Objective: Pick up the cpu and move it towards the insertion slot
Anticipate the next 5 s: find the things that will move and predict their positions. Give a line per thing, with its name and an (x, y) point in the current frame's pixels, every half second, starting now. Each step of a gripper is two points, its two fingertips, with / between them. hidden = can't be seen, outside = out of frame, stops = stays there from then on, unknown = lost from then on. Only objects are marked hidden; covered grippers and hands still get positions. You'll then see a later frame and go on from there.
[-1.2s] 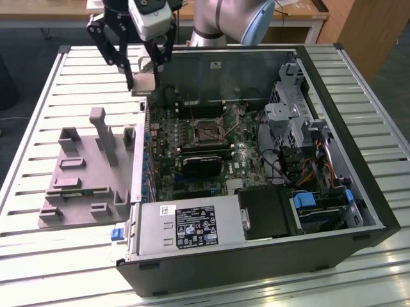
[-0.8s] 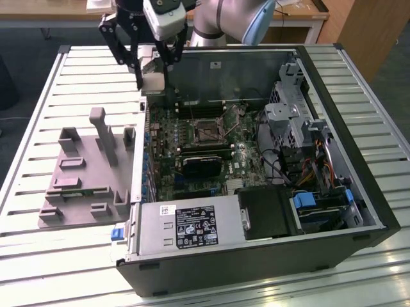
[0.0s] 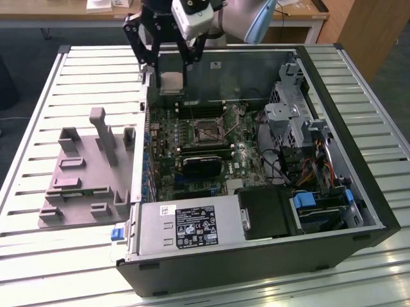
square silver CPU: (172, 83) (183, 82) (194, 82) (206, 81) (217, 81) (221, 81) (222, 81) (222, 80) (221, 76) (220, 72) (219, 68)
black two-finger gripper: (158, 87)/(185, 86) (170, 86)/(196, 85) (181, 86)/(208, 85) (193, 86)/(219, 84) (205, 85)/(230, 84) (209, 85)/(234, 84) (210, 86)/(236, 85) (210, 85)/(235, 84) (210, 81)/(234, 80) (209, 76)/(233, 75) (208, 72)/(231, 71)

